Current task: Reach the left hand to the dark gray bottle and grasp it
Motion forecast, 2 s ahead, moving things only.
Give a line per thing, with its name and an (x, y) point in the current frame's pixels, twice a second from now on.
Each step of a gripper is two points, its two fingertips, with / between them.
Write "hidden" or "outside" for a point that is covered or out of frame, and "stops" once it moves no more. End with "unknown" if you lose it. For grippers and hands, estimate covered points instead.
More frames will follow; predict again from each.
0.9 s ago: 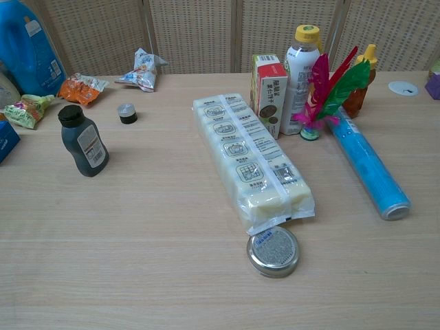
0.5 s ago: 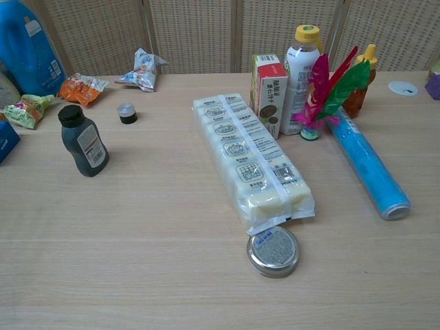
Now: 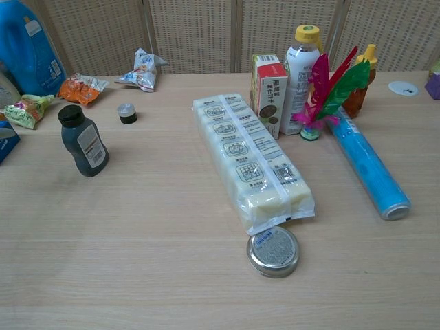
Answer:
dark gray bottle: (84, 142) (84, 142) (84, 142) (83, 145) (78, 124)
left gripper: (14, 133)/(0, 70) (67, 146)/(55, 74) (89, 154)/(72, 89) (103, 153)/(91, 110) (103, 132)/(89, 96)

